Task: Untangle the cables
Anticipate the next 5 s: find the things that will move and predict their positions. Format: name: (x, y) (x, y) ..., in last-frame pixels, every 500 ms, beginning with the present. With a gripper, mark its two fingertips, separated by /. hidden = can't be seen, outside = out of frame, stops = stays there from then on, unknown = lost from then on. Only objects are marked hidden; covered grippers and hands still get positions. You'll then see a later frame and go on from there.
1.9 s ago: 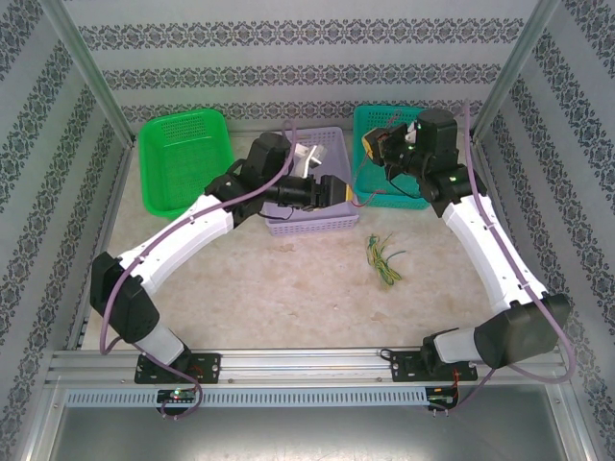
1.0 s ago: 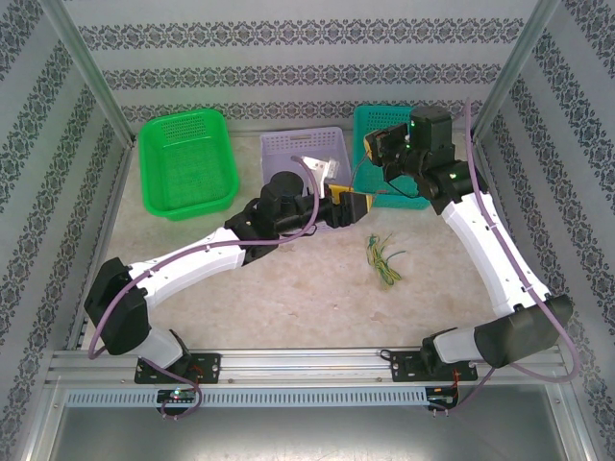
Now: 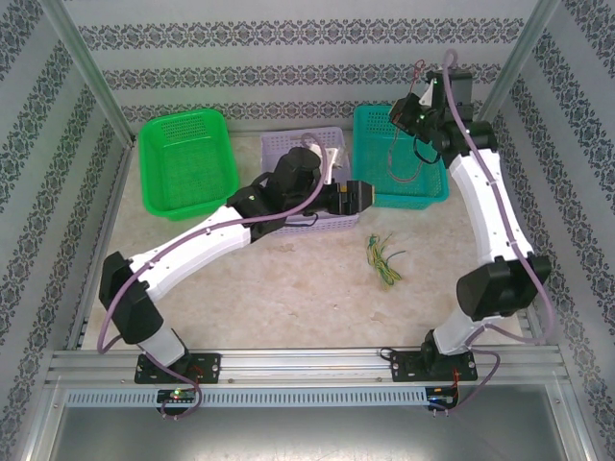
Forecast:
red cable: (396, 138) (386, 176) (377, 167) stops
yellow and green cable bundle: (383, 261) (383, 261) (383, 261) (383, 261) (383, 261) (379, 263) (339, 254) (305, 254) (296, 250) (293, 244) (296, 243)
yellow cable: (381, 260) (381, 260) (381, 260) (381, 260) (381, 260) (378, 263) (338, 254) (303, 254) (295, 250) (292, 244) (295, 243)
yellow cable: (382, 261) (382, 261) (382, 261) (382, 261) (382, 261) (378, 264) (338, 255) (304, 255) (296, 251) (293, 245) (296, 245)
green cable: (385, 262) (385, 262) (385, 262) (385, 262) (385, 262) (381, 264) (340, 255) (306, 254) (298, 250) stops
robot's left gripper: (348, 190)/(371, 193) (302, 198)/(326, 198) (299, 200)/(323, 200) (282, 212)/(303, 206) (286, 250)/(301, 244) (285, 246)/(300, 240) (280, 246)/(298, 234) (274, 239)/(291, 225) (275, 237)/(276, 237) (278, 226)/(279, 225) (284, 224)/(285, 224)
robot's right gripper: (396, 111)/(397, 112) (386, 148)/(387, 148) (390, 137)/(405, 143) (382, 216)/(396, 223) (379, 264)/(398, 273) (377, 267)/(379, 268) (344, 261)/(345, 260) (298, 259)/(299, 258) (294, 256)/(295, 255) (307, 227)/(321, 226) (295, 221)/(303, 227)

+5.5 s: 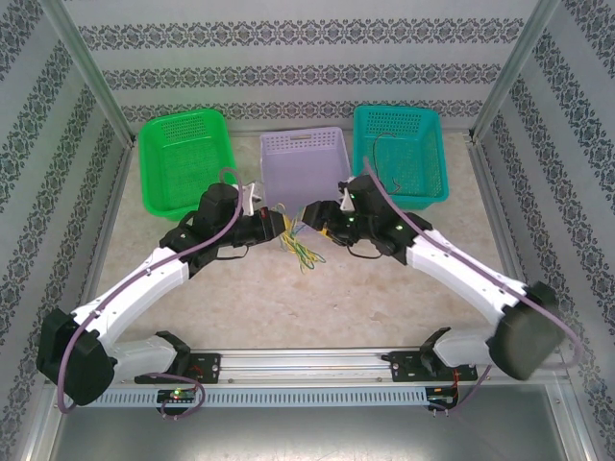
yellow and green cable bundle: (299, 243) (300, 245) (295, 242) (280, 235) (275, 245) (269, 255) (274, 238) (280, 221) (279, 227) (279, 233) (277, 245)
yellow cable: (298, 243) (300, 245) (297, 242) (289, 237) (281, 247) (273, 256) (280, 239) (286, 221) (290, 226) (294, 231) (298, 241)
yellow cable: (299, 245) (301, 246) (296, 244) (279, 236) (274, 247) (269, 257) (274, 240) (279, 223) (278, 229) (277, 235) (275, 247)
green cable: (301, 246) (303, 247) (300, 246) (292, 242) (285, 249) (279, 256) (286, 240) (293, 223) (292, 228) (290, 234) (288, 245)
robot's left gripper: (287, 223)/(287, 223) (290, 224)/(291, 224) (288, 223)/(289, 223) (255, 209)/(256, 209) (252, 218)/(253, 218) (243, 243)/(244, 243) (246, 240)/(247, 239) (251, 212)/(251, 211) (258, 218)/(258, 217) (259, 219)/(259, 218) (246, 236)/(247, 234)
robot's right gripper: (303, 219)/(317, 229) (295, 219)/(309, 236) (295, 227)/(296, 227) (345, 234)/(345, 235) (347, 235)/(348, 236) (365, 249)/(374, 267) (333, 254)/(343, 268) (340, 223)/(344, 231) (344, 210)/(347, 222) (344, 213)/(344, 213) (371, 231)/(371, 232)

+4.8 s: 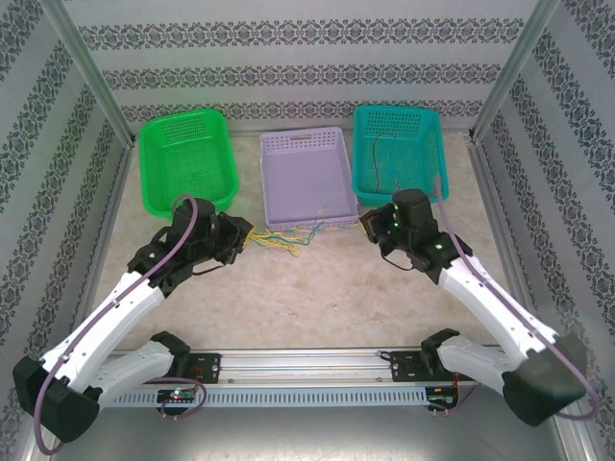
yellow and green cable bundle: (279, 237) (275, 257) (241, 264) (238, 267) (238, 265) (237, 262) (232, 265) stops
yellow cable: (296, 234) (301, 252) (354, 228) (385, 207) (377, 184) (359, 160) (352, 172) (340, 181) (338, 176) (335, 167) (350, 154)
yellow cable: (277, 239) (273, 259) (240, 265) (237, 269) (237, 267) stops
green cable: (289, 237) (285, 257) (249, 265) (247, 268) (247, 268) (247, 266) (241, 266) stops
robot's left gripper: (251, 231)/(252, 228) (245, 247)/(246, 245) (217, 253)/(219, 252) (213, 258)/(214, 257) (222, 267)/(236, 250) (215, 228)/(230, 204) (234, 223)/(243, 193) (288, 194)/(289, 171) (293, 187)/(295, 155) (316, 182)/(318, 164) (311, 137)/(311, 137)
robot's right gripper: (363, 220)/(363, 221) (378, 238)/(378, 239) (431, 219)/(431, 219) (469, 177)/(469, 177) (461, 137)/(461, 138) (431, 116)/(431, 116) (415, 124)/(416, 124) (395, 129)/(395, 129) (394, 122)/(395, 123) (390, 116)/(391, 116) (402, 143)/(414, 154)

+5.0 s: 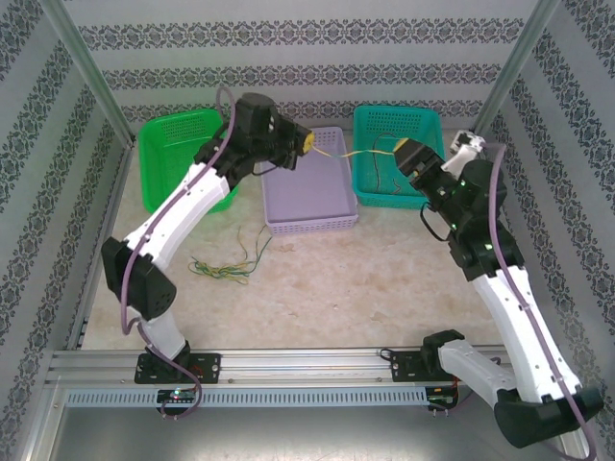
yellow cable: (350, 154) (326, 176) (314, 180) (307, 187) (301, 197) (298, 203) (297, 203) (295, 203) (285, 195) stops
robot's left gripper: (311, 138)/(311, 138) (314, 139)/(315, 139) (301, 151)/(301, 151) (301, 133)/(301, 133) (303, 173)/(304, 173) (306, 181)/(307, 181) (301, 185)/(308, 185) (290, 180)/(306, 179) (240, 147)/(250, 137) (245, 161)/(252, 152) (247, 162)/(253, 155)
robot's right gripper: (401, 142)/(413, 153) (422, 168)/(435, 182) (412, 172)/(425, 186) (410, 174)/(422, 188) (403, 185)/(413, 198) (400, 189)/(410, 202) (399, 191)/(409, 205) stops

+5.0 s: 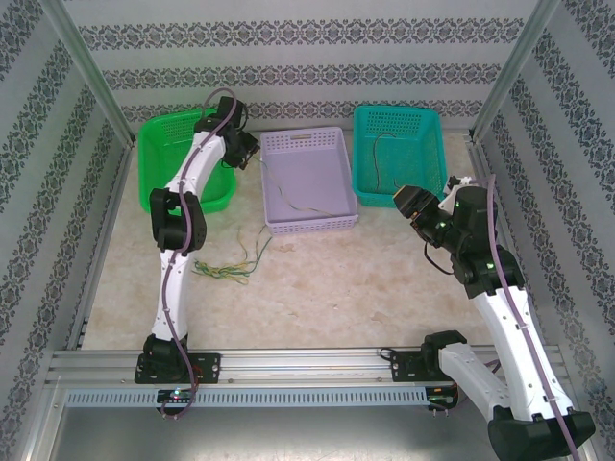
yellow and green cable bundle: (232, 265) (232, 265) (232, 265) (232, 265) (232, 265) (232, 265) (232, 265) (232, 265) (232, 265) (216, 257) (245, 261)
yellow cable: (285, 195) (292, 191) (298, 187) (299, 187) (297, 190) stops
yellow cable: (234, 265) (234, 265) (234, 265) (234, 265) (234, 265) (234, 265) (234, 265) (234, 265) (234, 265) (218, 256) (248, 260)
green cable: (241, 266) (241, 266) (241, 266) (241, 266) (241, 266) (241, 266) (241, 266) (241, 266) (241, 266) (224, 260) (255, 262)
robot's left gripper: (247, 163)/(253, 155) (251, 162)/(251, 162) (261, 145)/(261, 145) (285, 151)/(285, 151) (289, 170)/(293, 166) (281, 165)/(294, 151) (244, 153)/(260, 137) (212, 283)/(219, 260) (230, 283)/(232, 268) (206, 265)/(206, 265) (233, 261)/(233, 260)
robot's right gripper: (397, 194)/(407, 208) (396, 194)/(407, 207) (395, 193)/(406, 207) (396, 193)/(407, 207) (399, 194)/(409, 207) (399, 194)/(409, 207) (385, 202)/(398, 212) (329, 244)/(344, 245) (324, 247)/(340, 247) (318, 246)/(334, 246) (279, 223)/(296, 227)

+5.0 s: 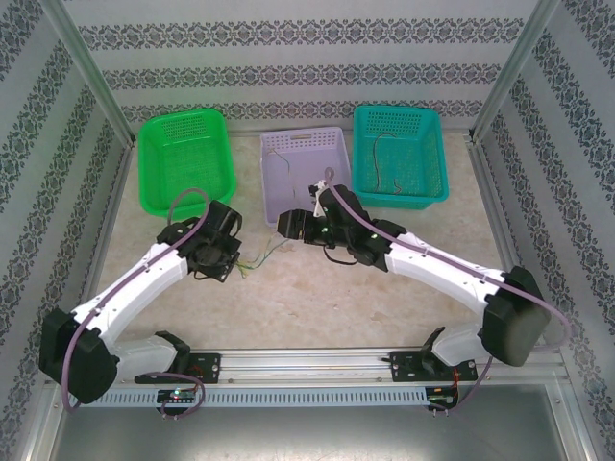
yellow and green cable bundle: (245, 261) (258, 256) (271, 252) (293, 258) (305, 263) (305, 264) (297, 265) (283, 265) (270, 265) (263, 263) (254, 267)
yellow cable: (248, 260) (263, 254) (279, 248) (304, 253) (316, 258) (318, 258) (326, 251) (337, 238) (349, 225) (363, 214) (386, 202)
green cable: (255, 262) (267, 256) (277, 255) (303, 266) (319, 270) (320, 269) (326, 270) (335, 274) (345, 278) stops
robot's left gripper: (232, 261)/(233, 260) (243, 261)/(243, 261) (259, 249)/(259, 249) (260, 257)/(262, 253) (219, 282)/(222, 277) (261, 273)/(274, 254) (272, 281)/(280, 267) (258, 271)/(259, 270) (234, 271)/(235, 269) (235, 262)/(236, 261) (226, 269)/(227, 268)
robot's right gripper: (279, 223)/(297, 227) (290, 226)/(290, 227) (330, 223)/(331, 224) (346, 232)/(346, 232) (377, 212)/(378, 213) (369, 216)/(370, 217) (366, 221)/(366, 221) (393, 214)/(394, 214) (428, 177)/(428, 177) (433, 176)/(433, 176) (450, 166)/(450, 167)

